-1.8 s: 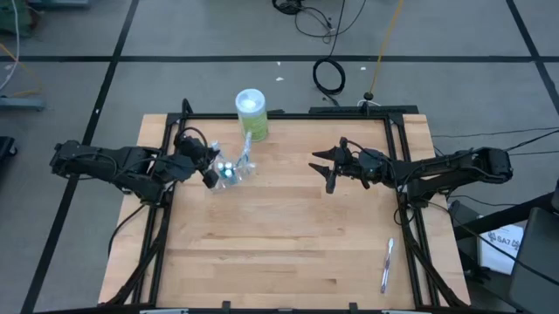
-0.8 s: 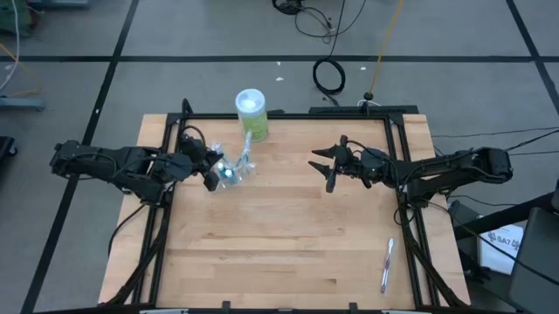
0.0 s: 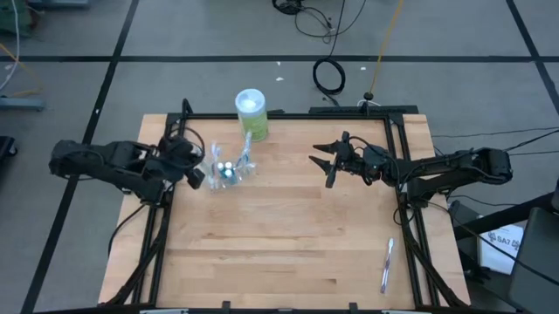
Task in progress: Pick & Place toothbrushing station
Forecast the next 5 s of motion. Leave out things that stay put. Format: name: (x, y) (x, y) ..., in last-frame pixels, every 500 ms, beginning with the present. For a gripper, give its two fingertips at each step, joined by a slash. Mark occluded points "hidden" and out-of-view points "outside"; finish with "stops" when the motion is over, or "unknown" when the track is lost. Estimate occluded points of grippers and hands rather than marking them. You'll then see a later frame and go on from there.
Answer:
robot's left gripper: (204, 156)/(204, 156) (207, 164)/(207, 164) (204, 171)/(207, 172) (208, 171)/(210, 172) (208, 170)/(210, 172) (206, 170)/(212, 174) (211, 166)/(217, 170) (213, 149)/(219, 155) (234, 148)/(238, 157) (240, 144)/(245, 154) (238, 134)/(244, 142)
robot's right gripper: (309, 156)/(313, 147) (309, 156)/(313, 147) (309, 156)/(313, 147) (309, 158)/(313, 149) (309, 159)/(313, 150) (309, 157)/(313, 148) (309, 157)/(313, 148) (309, 159)/(313, 150) (308, 171)/(310, 162) (319, 180)/(323, 171) (357, 210)/(365, 206)

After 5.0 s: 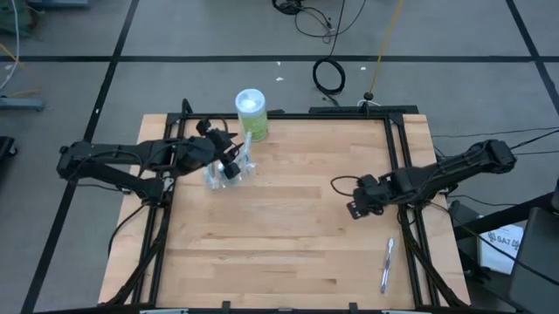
white and grey toothbrush: (387, 265) (387, 265) (387, 265) (387, 265) (380, 261) (363, 248) (327, 210) (311, 180) (305, 172) (304, 170) (302, 169)
robot's left gripper: (238, 134)/(244, 142) (238, 133)/(244, 142) (242, 138)/(247, 147) (244, 140)/(248, 149) (244, 140)/(248, 149) (244, 140)/(248, 149) (244, 142)/(249, 151) (255, 153)/(257, 163) (293, 161)/(296, 171) (305, 168)/(306, 178) (305, 166)/(306, 175)
robot's right gripper: (357, 210)/(365, 206) (376, 234)/(386, 234) (386, 252)/(397, 251) (385, 252)/(395, 251) (382, 246)/(384, 246) (358, 238)/(358, 238) (323, 203)/(323, 202) (313, 173)/(313, 173) (304, 169)/(304, 168) (304, 169)/(304, 168) (298, 167)/(298, 166)

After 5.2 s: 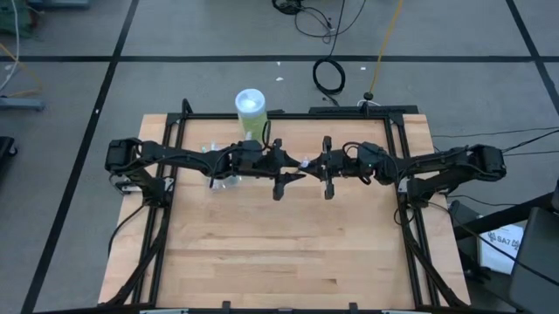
white and grey toothbrush: (300, 168) (300, 168) (287, 160) (263, 147) (252, 146) (247, 153) (243, 160) (241, 160) (243, 158) stops
robot's left gripper: (305, 166)/(305, 176) (305, 169)/(305, 173) (304, 167)/(304, 168) (275, 142)/(275, 143) (248, 141)/(249, 141) (247, 149)/(247, 150) (244, 152)/(245, 153) (243, 152)/(244, 153) (247, 148)/(248, 148) (249, 152)/(250, 152) (251, 151)/(252, 152)
robot's right gripper: (299, 167)/(299, 166) (298, 167)/(298, 166) (298, 171)/(298, 165) (309, 163)/(311, 152) stops

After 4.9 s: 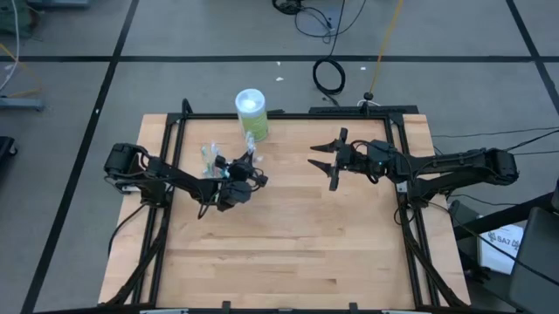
robot's left gripper: (251, 151)/(252, 152) (246, 149)/(252, 152) (242, 142)/(249, 146) (245, 146)/(247, 147) (240, 145)/(248, 151) (231, 143)/(236, 152) (198, 138)/(202, 147) (201, 166)/(200, 178) (206, 168)/(206, 180) (215, 169)/(216, 180) (217, 170)/(218, 181)
robot's right gripper: (308, 159)/(311, 148) (308, 159)/(311, 149) (308, 159)/(311, 149) (308, 159)/(311, 149) (308, 160)/(311, 149) (308, 160)/(311, 149) (322, 165)/(322, 159) (340, 171)/(340, 170) (350, 168)/(350, 168) (351, 168)/(351, 168) (350, 164)/(350, 164)

